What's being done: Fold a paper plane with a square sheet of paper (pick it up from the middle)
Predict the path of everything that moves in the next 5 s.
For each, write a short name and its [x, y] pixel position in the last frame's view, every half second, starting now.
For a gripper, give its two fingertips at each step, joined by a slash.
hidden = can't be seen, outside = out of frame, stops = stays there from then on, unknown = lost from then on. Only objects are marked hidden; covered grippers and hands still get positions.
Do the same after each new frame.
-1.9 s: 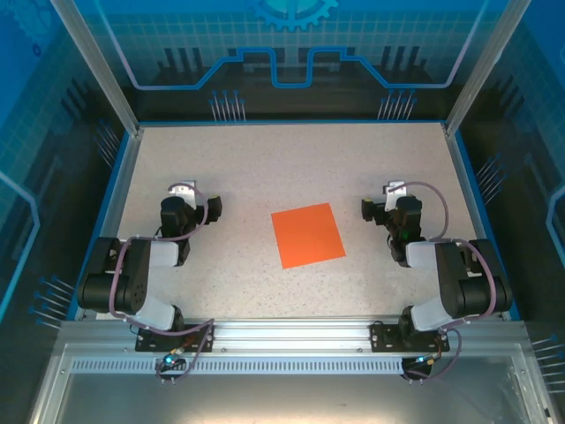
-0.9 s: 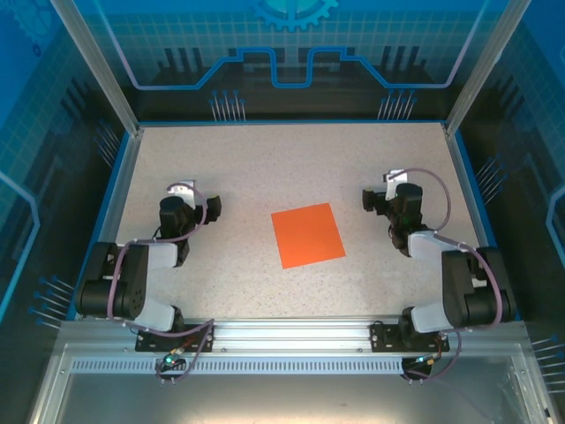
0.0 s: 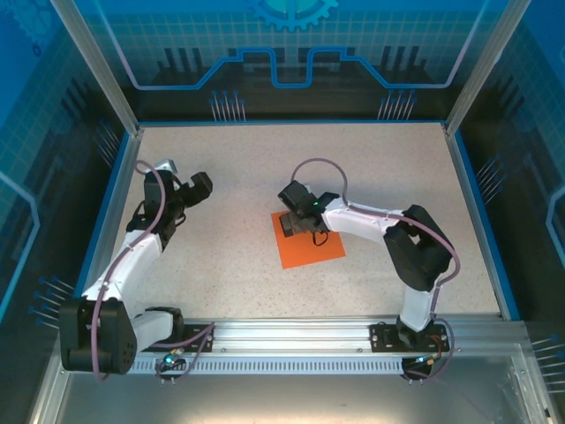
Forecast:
orange square paper sheet: [308, 235] [308, 234] [311, 231] [311, 231] [311, 231] [311, 231] [309, 230] [279, 219] [281, 227] stops
robot's left gripper: [177, 192]/[203, 179] [188, 200]/[212, 187] [190, 201]/[214, 188] [193, 203]/[217, 190] [194, 205]/[218, 191] [195, 206]/[218, 193] [196, 207]/[220, 193] [220, 218]/[234, 205] [248, 220]/[256, 213] [253, 226]/[261, 219] [250, 226]/[259, 219]
robot's right gripper: [291, 225]/[320, 216] [294, 233]/[322, 226] [299, 225]/[327, 221] [299, 224]/[328, 223] [297, 229]/[326, 229] [295, 231]/[324, 231] [299, 231]/[319, 230] [272, 220]/[279, 221] [280, 226]/[284, 228] [283, 232]/[288, 234] [281, 233]/[288, 234]

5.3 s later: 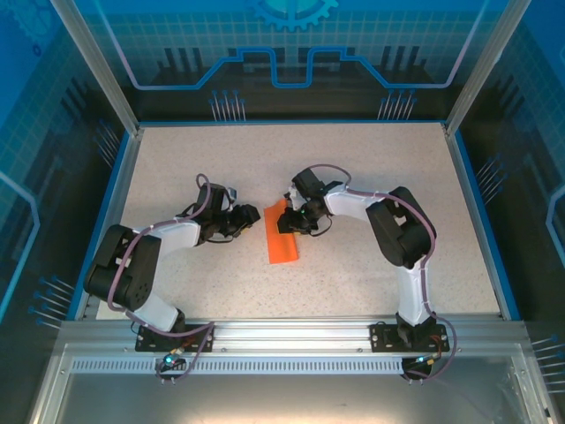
robot's left gripper: [251, 225]/[259, 218] [251, 224]/[260, 217] [254, 224]/[261, 218] [268, 223]/[269, 222] [271, 222]/[271, 221] [270, 227]/[271, 226] stops
robot's right gripper: [281, 233]/[288, 234] [280, 234]/[289, 234] [279, 235]/[289, 234] [279, 235]/[289, 235] [279, 235]/[289, 235] [280, 235]/[289, 235] [276, 233]/[289, 233] [279, 220]/[287, 220] [286, 233]/[290, 233] [290, 242]/[293, 242] [286, 245]/[289, 245]

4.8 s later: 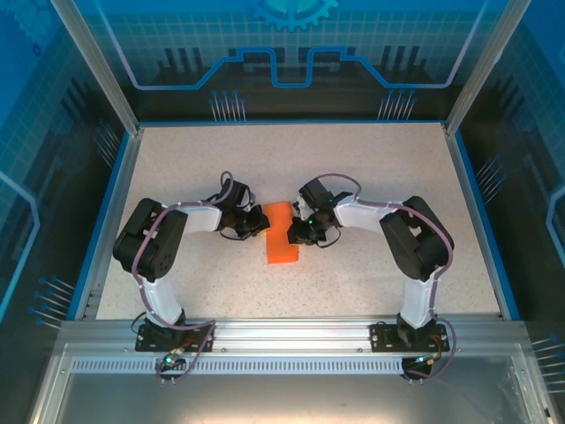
robot's right gripper: [290, 243]/[293, 243] [291, 256]/[295, 256] [293, 257]/[296, 257] [280, 212]/[283, 212] [288, 217]/[291, 218] [288, 212]/[291, 212] [287, 205]/[290, 206] [289, 204]/[292, 205] [289, 228]/[292, 229] [289, 229]/[292, 230] [290, 240]/[292, 240]

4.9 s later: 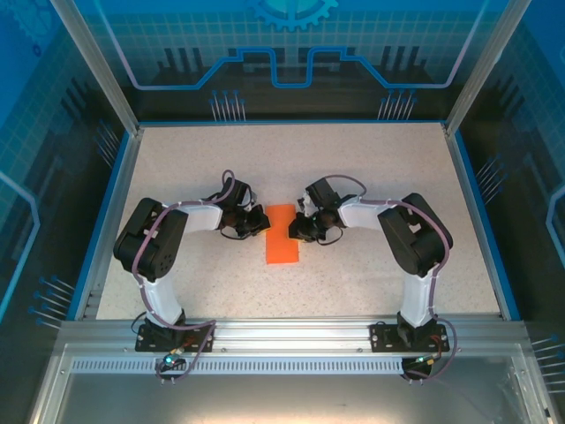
robot's left gripper: [268, 229]/[268, 228] [268, 229]/[268, 228] [268, 229]/[268, 228] [268, 229]/[268, 228] [266, 227]/[267, 226] [291, 217]/[295, 214] stops
robot's right gripper: [289, 238]/[292, 238] [290, 244]/[293, 245] [291, 253]/[294, 254] [293, 257]/[296, 258] [291, 253]/[293, 254] [296, 255]/[298, 255] [296, 257]/[298, 257] [297, 256]/[299, 257] [289, 226]/[291, 227] stops

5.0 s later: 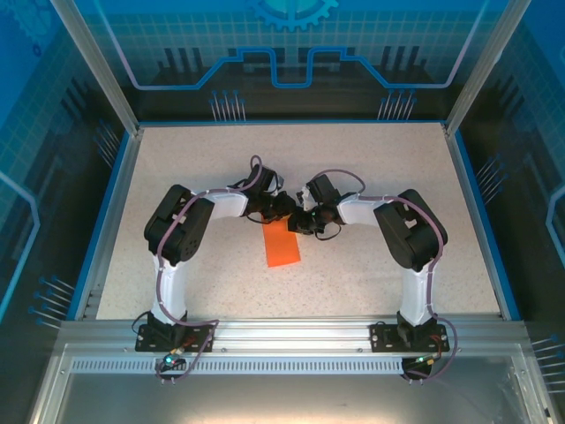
robot's left gripper: [292, 213]/[296, 211] [290, 213]/[292, 212] [290, 213]/[292, 212] [287, 211]/[294, 209] [250, 195]/[265, 185] [229, 224]/[246, 211] [243, 234]/[257, 220] [257, 250]/[270, 238] [265, 249]/[266, 248] [262, 250]/[262, 249] [264, 250]/[270, 245]
robot's right gripper: [288, 230]/[290, 230] [288, 234]/[290, 235] [294, 254]/[296, 255] [298, 254]/[301, 254] [282, 209]/[290, 208] [272, 215]/[280, 214] [278, 213]/[284, 214] [278, 212]/[284, 214] [279, 211]/[285, 213] [280, 216]/[284, 216] [283, 228]/[287, 229]

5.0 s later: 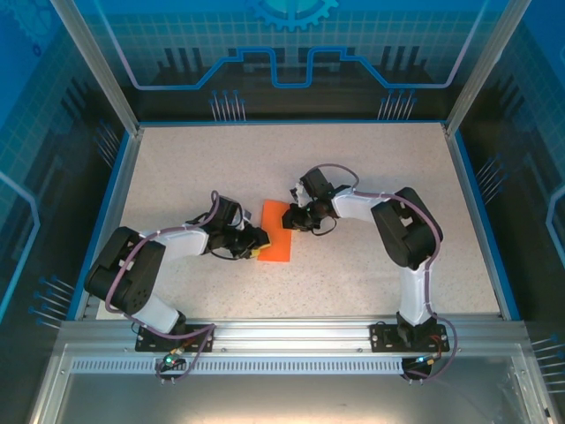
robot's left gripper: [264, 250]/[270, 245] [270, 243]/[277, 237] [274, 239]/[281, 232] [274, 239]/[278, 235] [274, 238]/[278, 234] [275, 238]/[278, 234] [274, 236]/[279, 232] [276, 237]/[279, 234] [274, 240]/[277, 237] stops

